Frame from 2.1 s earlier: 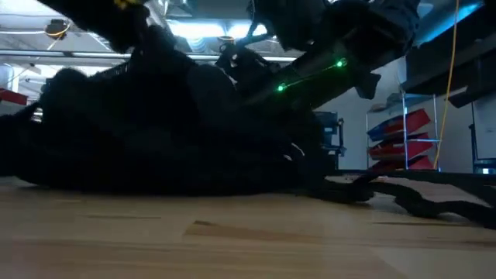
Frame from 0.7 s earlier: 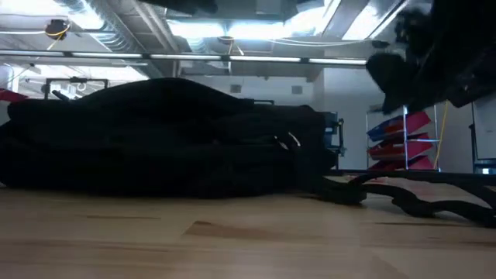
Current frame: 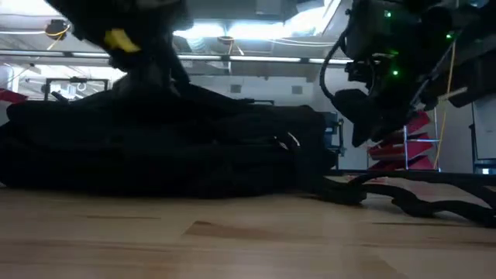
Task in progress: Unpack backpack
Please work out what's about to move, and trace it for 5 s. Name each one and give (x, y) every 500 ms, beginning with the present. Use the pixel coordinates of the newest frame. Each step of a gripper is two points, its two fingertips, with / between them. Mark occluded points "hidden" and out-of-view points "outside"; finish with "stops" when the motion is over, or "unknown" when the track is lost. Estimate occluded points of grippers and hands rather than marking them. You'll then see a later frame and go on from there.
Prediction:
flat pink case: (370, 179) (370, 179) (370, 179) (374, 180) (390, 183) (405, 185) (421, 187) (426, 188) (421, 188) (415, 190) (415, 190)
left gripper: (158, 105)/(191, 92) (165, 110)/(188, 101) (171, 116)/(185, 110) (173, 118)/(183, 113) (169, 117)/(178, 113) (169, 117)/(178, 113) (170, 117)/(179, 113) (171, 117)/(180, 113) (175, 111)/(184, 107) (180, 102)/(188, 98) (181, 101)/(189, 97)
right gripper: (355, 146)/(376, 142) (352, 156)/(372, 152) (350, 165)/(368, 163) (354, 175)/(376, 175) (377, 176)/(397, 176) (434, 155)/(464, 160) (434, 180)/(471, 179) (427, 188)/(457, 186) (410, 178)/(438, 177) (391, 166)/(419, 166) (381, 174)/(408, 173)

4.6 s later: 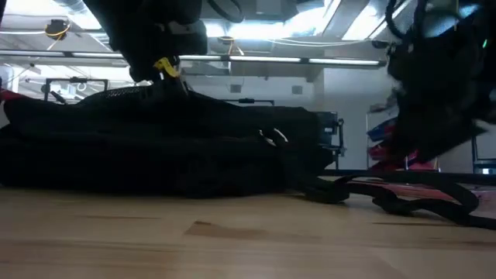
flat pink case: (414, 190) (415, 191) (416, 191) (416, 191) (417, 192) (418, 192) (418, 192) (419, 192) (420, 192) (414, 143) (350, 100)
left gripper: (181, 101)/(189, 97) (181, 101)/(189, 97) (181, 101)/(190, 97) (181, 101)/(190, 97) (181, 101)/(190, 97) (181, 101)/(190, 97) (181, 101)/(190, 97) (181, 101)/(189, 97) (181, 101)/(189, 97) (179, 101)/(188, 97) (157, 88)/(164, 84)
right gripper: (387, 164)/(415, 164) (379, 176)/(406, 175) (372, 189)/(397, 186) (373, 193)/(396, 189) (378, 194)/(398, 190) (384, 195)/(401, 190) (389, 196)/(404, 191) (404, 195)/(413, 191) (414, 197)/(420, 192) (405, 143)/(414, 138) (341, 98)/(367, 103)

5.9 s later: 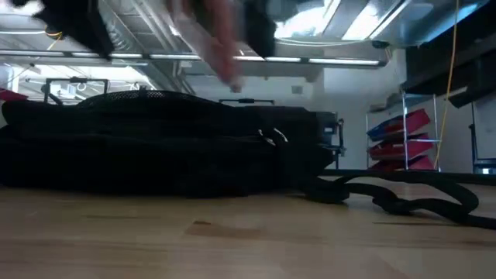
black backpack: (159, 146) (159, 147) (159, 150) (161, 150) (163, 150) (163, 150) (163, 150) (163, 150) (176, 151) (193, 152) (206, 152)
flat pink case: (208, 33) (161, 46) (169, 83) (192, 91) (203, 90) (216, 91) (225, 97) (213, 118) (220, 136) (233, 145) (239, 149)
left gripper: (106, 60)/(112, 53) (65, 113)/(83, 104) (71, 129)/(88, 124) (92, 116)/(103, 112) (100, 113)/(108, 106) (102, 112)/(110, 105) (103, 112)/(112, 104) (104, 111)/(113, 103) (104, 111)/(115, 103) stops
right gripper: (203, 27)/(266, 57) (145, 40)/(173, 55) (138, 60)/(190, 92) (162, 61)/(218, 88) (181, 72)/(220, 86) (201, 77)/(230, 86) (213, 87)/(237, 91) (200, 116)/(231, 113) (208, 138)/(237, 132) (218, 147)/(247, 142) (217, 150)/(248, 145)

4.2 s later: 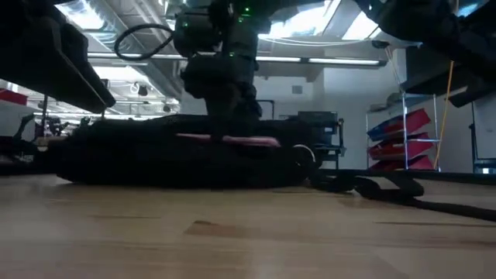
black backpack: (184, 152) (199, 152) (206, 152) stops
flat pink case: (228, 143) (237, 147) (238, 148) (231, 146) (223, 144) (222, 145) stops
left gripper: (103, 112)/(115, 102) (104, 112)/(117, 102) (104, 112)/(117, 102) (104, 111)/(116, 102) (104, 110)/(117, 101) (105, 109)/(118, 101) (105, 109)/(118, 101) (111, 114)/(122, 103) (138, 139)/(148, 126) (170, 131)/(178, 122) (192, 114)/(196, 104)
right gripper: (217, 144)/(243, 139) (219, 149)/(249, 143) (212, 148)/(243, 146) (197, 144)/(228, 146) (185, 141)/(218, 145) (188, 141)/(221, 145) (193, 137)/(228, 138) (207, 128)/(232, 123) (248, 142)/(258, 131) (247, 114)/(268, 116) (235, 79)/(267, 93)

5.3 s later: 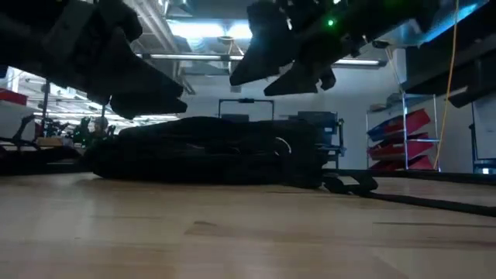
black backpack: (205, 151) (205, 151) (205, 151) (207, 152) (208, 152) (208, 152) (208, 152) (209, 153) (213, 153) (216, 153) (217, 153)
left gripper: (185, 111)/(183, 90) (173, 128)/(184, 110) (166, 150)/(180, 132) (173, 154)/(185, 142) (177, 154)/(187, 144) (175, 156)/(183, 147) (172, 157)/(180, 149) (169, 158)/(178, 151) (167, 159)/(176, 152) stops
right gripper: (231, 84)/(264, 94) (232, 96)/(265, 104) (223, 127)/(255, 132) (228, 141)/(254, 143) (243, 154)/(262, 151) (220, 156)/(242, 152) (221, 154)/(238, 150) (219, 152)/(233, 148) (212, 150)/(225, 147) (204, 148)/(217, 146) (209, 150)/(222, 147)

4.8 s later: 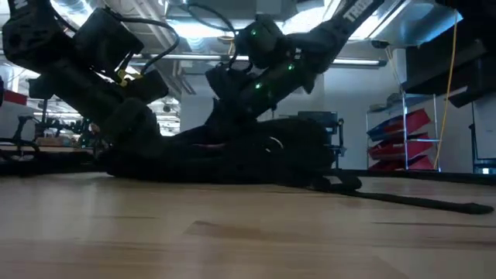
black backpack: (218, 153) (216, 153) (222, 153) (228, 153) (229, 153) (259, 154) (296, 155) (301, 155) stops
left gripper: (164, 160)/(172, 153) (164, 160)/(172, 153) (164, 160)/(172, 153) (163, 160)/(172, 152) (155, 157)/(167, 146) (142, 148)/(151, 138) (137, 142)/(143, 132) (143, 143)/(149, 135) (147, 152)/(152, 146) (147, 152)/(152, 144) (147, 152)/(152, 142)
right gripper: (201, 147)/(213, 145) (218, 153)/(231, 149) (227, 156)/(240, 152) (235, 148)/(246, 144) (246, 140)/(254, 137) (265, 161)/(275, 159) (261, 134)/(269, 133) (216, 99)/(221, 98) (182, 108)/(187, 108) (177, 123)/(182, 123) (172, 138)/(178, 139)

